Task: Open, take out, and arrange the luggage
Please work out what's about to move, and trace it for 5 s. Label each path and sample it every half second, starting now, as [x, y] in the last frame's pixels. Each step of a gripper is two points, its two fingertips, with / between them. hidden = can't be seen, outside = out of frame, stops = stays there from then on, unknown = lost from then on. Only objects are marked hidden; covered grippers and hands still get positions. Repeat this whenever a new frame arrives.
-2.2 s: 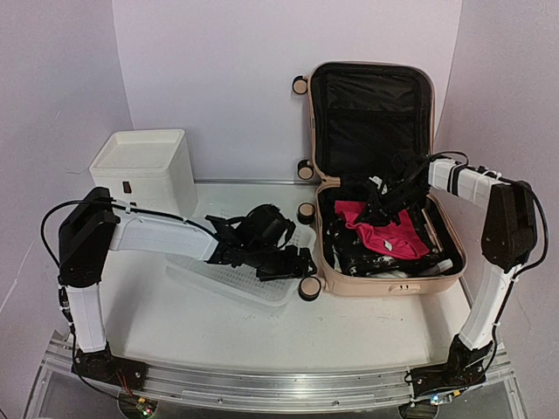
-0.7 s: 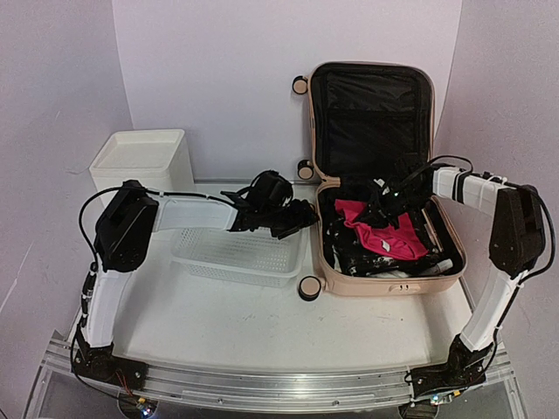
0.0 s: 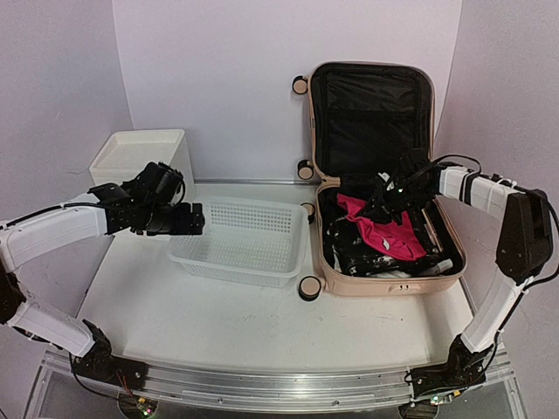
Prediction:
white plastic basket: [240, 242] [242, 242] [252, 242] stops
folded magenta shirt: [383, 230] [383, 229] [379, 226] [351, 229] [312, 233] [277, 242] [249, 250] stops
robot's left gripper: [170, 223]/[204, 222] [168, 250]/[193, 248] [185, 261]/[206, 259] [181, 258]/[212, 256] [182, 264]/[205, 261] [184, 266]/[202, 263] [183, 265]/[202, 262] [174, 252]/[198, 248] [171, 236]/[201, 232] [164, 223]/[195, 214] [166, 229]/[197, 219]
robot's right gripper: [357, 217]/[358, 219] [357, 217]/[358, 218] [356, 206]/[357, 208] [327, 203]/[328, 205] [277, 220]/[278, 221] [234, 242]/[235, 243] [221, 257]/[225, 259] [224, 249]/[242, 255] [341, 229]/[368, 227] [356, 248]/[379, 237] [339, 248]/[357, 234]

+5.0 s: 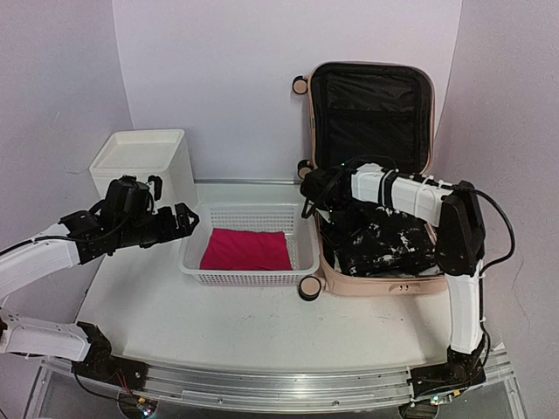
black and white patterned garment: [383, 242] [383, 242] [384, 242] [384, 242] [386, 241] [387, 237] [387, 233] [379, 230] [368, 228] [329, 229] [302, 228]
robot's left gripper: [166, 229]/[197, 219] [166, 233]/[197, 224] [164, 234]/[195, 224] [167, 236]/[197, 226] [168, 236]/[197, 226] [171, 241]/[201, 230] [172, 248]/[203, 239] [181, 259]/[209, 252] [185, 261]/[208, 255] stops
robot's right gripper: [339, 249]/[357, 234] [340, 250]/[357, 235] [340, 252]/[358, 238] [341, 256]/[360, 245] [348, 249]/[354, 245] [353, 242]/[356, 241] [360, 231]/[363, 231] [358, 220]/[361, 220] [339, 209]/[341, 210] [290, 215]/[292, 216] [257, 223]/[259, 224]

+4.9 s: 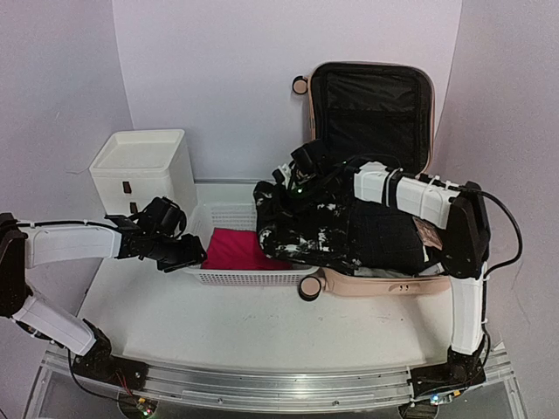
black and white patterned garment: [305, 227] [280, 233] [257, 240] [253, 241] [250, 241] stops
robot's left gripper: [186, 262]/[206, 257] [187, 263]/[206, 257] [186, 263]/[206, 257] [172, 245]/[195, 237] [212, 233]/[219, 232] [208, 256]/[224, 256] [217, 205]/[230, 205] [221, 226]/[235, 229] [218, 209]/[242, 211] [216, 204]/[240, 204] [215, 215]/[239, 214]
robot's right gripper: [261, 220]/[263, 221] [231, 233]/[234, 234] [216, 239]/[219, 241] [217, 237]/[238, 244] [311, 204]/[332, 214] [334, 219]/[360, 221] [358, 230]/[386, 229] [361, 238]/[390, 235] [368, 238]/[393, 238] [401, 241]/[422, 254] [353, 245]/[383, 239]

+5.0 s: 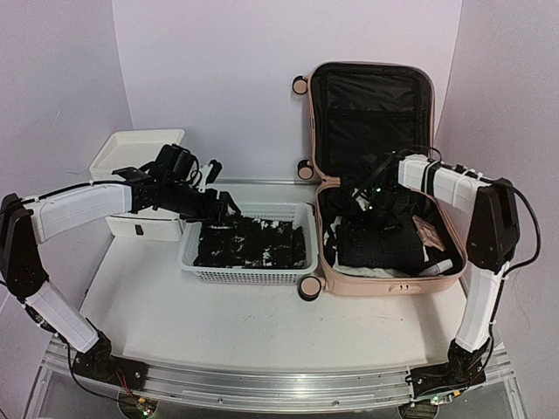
robot's right gripper: [352, 246]/[382, 240] [342, 252]/[373, 241] [338, 256]/[369, 246] [346, 254]/[363, 247] [357, 247]/[362, 245] [356, 243]/[367, 242] [346, 228]/[372, 228] [339, 225]/[366, 225] [341, 224]/[368, 222] [341, 224]/[367, 221] [348, 223]/[360, 222]

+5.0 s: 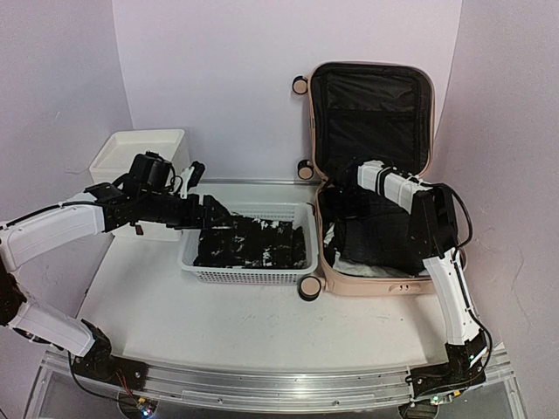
robot's left gripper: [205, 218]/[228, 216] [204, 218]/[227, 216] [204, 218]/[227, 216] [204, 218]/[227, 216] [204, 219]/[227, 217] [204, 221]/[227, 219] [203, 220]/[226, 218] [204, 220]/[227, 219] [204, 220]/[227, 219] [213, 220]/[234, 218] [314, 217]/[341, 220]
robot's right gripper: [349, 223]/[360, 222] [353, 220]/[359, 221] [348, 217]/[362, 222] [345, 200]/[371, 201] [343, 218]/[369, 211] [352, 213]/[362, 211] [357, 207]/[361, 206] [359, 206]/[370, 207] [360, 207]/[364, 208] [369, 198]/[373, 199] [370, 197]/[373, 199]

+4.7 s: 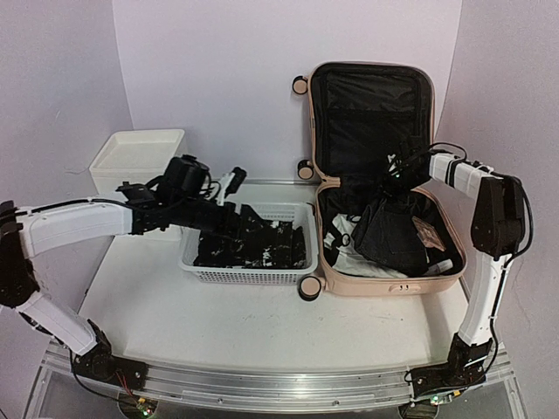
folded dark jeans: [389, 233] [389, 233] [390, 233] [390, 232] [390, 229] [376, 211] [308, 214] [286, 224] [270, 231] [258, 235] [253, 236]
robot's left gripper: [244, 226]/[267, 228] [339, 221]/[365, 222] [354, 233]/[381, 235] [369, 241]/[374, 242] [372, 237]/[377, 238] [373, 202]/[378, 202] [296, 197]/[300, 197] [262, 215]/[267, 215] [242, 227]/[247, 227] [234, 235]/[238, 235] [199, 236]/[216, 238]
robot's right gripper: [371, 197]/[374, 199] [369, 198]/[372, 200] [369, 197]/[371, 200] [371, 196]/[373, 199] [389, 178]/[413, 193] [414, 177]/[443, 189] [413, 179]/[441, 191] [407, 187]/[434, 199] [405, 188]/[431, 201] [405, 188]/[431, 201] [397, 196]/[423, 207]

